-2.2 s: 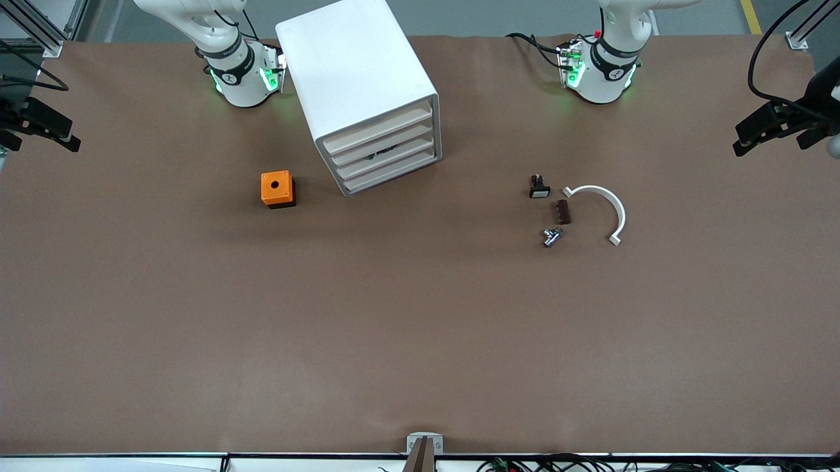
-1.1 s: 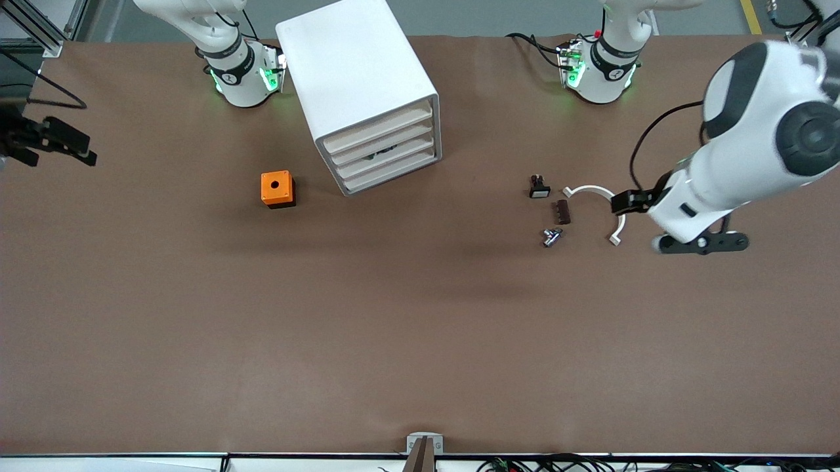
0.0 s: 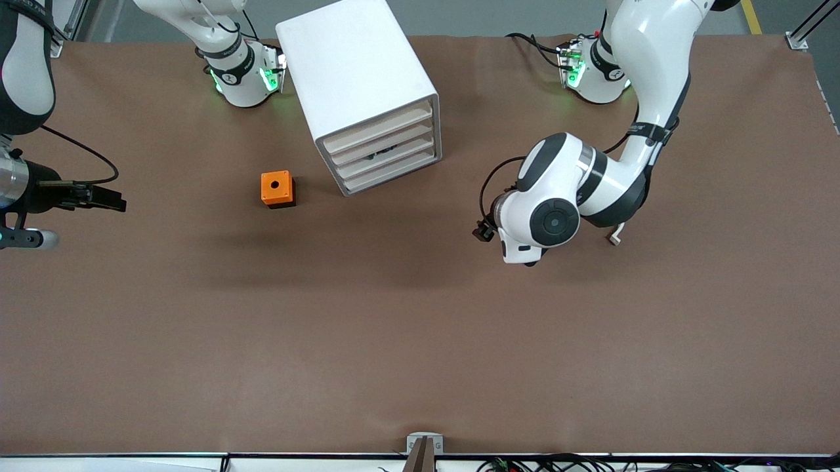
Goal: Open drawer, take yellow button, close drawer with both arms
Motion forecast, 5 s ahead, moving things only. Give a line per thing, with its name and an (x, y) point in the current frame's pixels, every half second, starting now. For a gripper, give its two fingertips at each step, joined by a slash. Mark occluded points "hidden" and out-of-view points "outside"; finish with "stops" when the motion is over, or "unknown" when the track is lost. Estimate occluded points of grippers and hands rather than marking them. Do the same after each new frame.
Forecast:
white top drawer: (362, 87) (362, 87) (362, 87) (362, 87) (362, 87) (371, 105) (382, 128) (393, 150) (394, 156) stops
robot's left gripper: (480, 223)/(505, 193) (456, 209)/(461, 173) (424, 186)/(416, 158) (404, 157)/(396, 136) (392, 136)/(387, 120) (388, 126)/(386, 121) (402, 153)/(401, 148) (420, 185)/(419, 181) (430, 207)/(428, 187) (451, 231)/(446, 196) (481, 250)/(479, 213)
robot's right gripper: (75, 205)/(123, 206) (85, 202)/(132, 204) (82, 202)/(129, 205) (102, 198)/(148, 209) (187, 190)/(228, 209) (260, 172)/(296, 198) (300, 163)/(330, 193) (340, 150)/(365, 181) (374, 148)/(396, 179) (385, 156)/(406, 186) (391, 159)/(409, 184)

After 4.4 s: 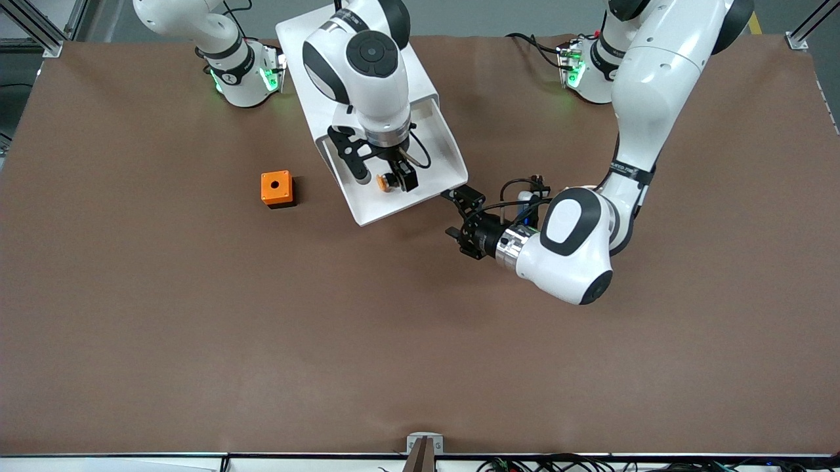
white top drawer: (394, 159) (394, 159) (394, 159) (394, 159) (394, 159) (394, 159) (391, 157) (382, 138) (371, 108) (363, 89) (363, 88)
yellow button with dark body: (394, 180) (394, 180) (392, 180) (326, 208) (231, 257) (157, 292) (136, 302) (140, 303) stops
robot's left gripper: (447, 228)/(443, 194) (476, 248)/(475, 210) (524, 269)/(522, 230) (569, 286)/(571, 245) (541, 276)/(559, 239) (462, 249)/(497, 230) (416, 222)/(453, 211) (390, 195)/(428, 189) (375, 160)/(412, 155) (374, 148)/(411, 143) (397, 179)/(434, 168)
robot's right gripper: (385, 155)/(406, 186) (390, 157)/(409, 185) (399, 167)/(408, 180) (343, 187)/(356, 200) (239, 239)/(255, 247) (150, 276)/(166, 279) (133, 289)/(148, 290) (137, 293)/(152, 294) (128, 292)/(159, 295) (126, 291)/(162, 293) (118, 254)/(160, 256)

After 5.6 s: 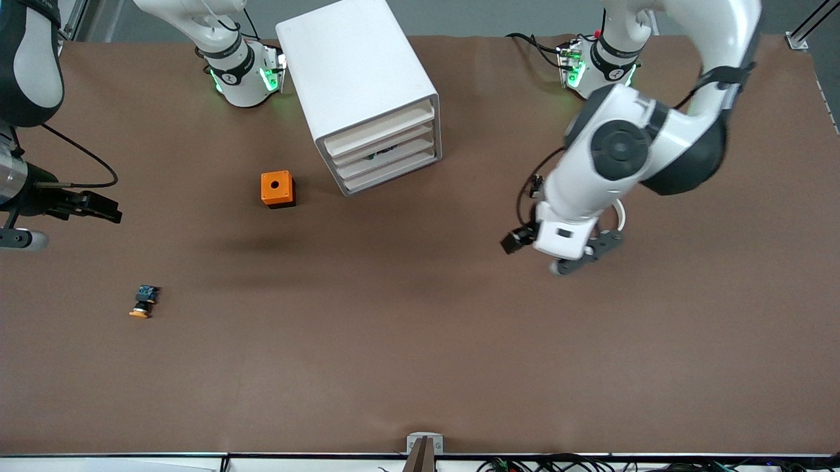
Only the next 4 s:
robot's left gripper: (515, 249)/(551, 229) (591, 247)/(632, 223) (669, 202)/(718, 181) (698, 162)/(750, 153) (688, 132)/(742, 126) (683, 133)/(736, 128) (683, 134)/(737, 129) (682, 140)/(736, 135) (686, 142)/(740, 137)
robot's right gripper: (70, 215)/(118, 218) (60, 213)/(110, 215) (37, 197)/(92, 199) (50, 182)/(104, 183) (42, 169)/(97, 170) (33, 156)/(86, 157) (34, 149)/(86, 150) (30, 149)/(82, 150) (26, 147)/(79, 148)

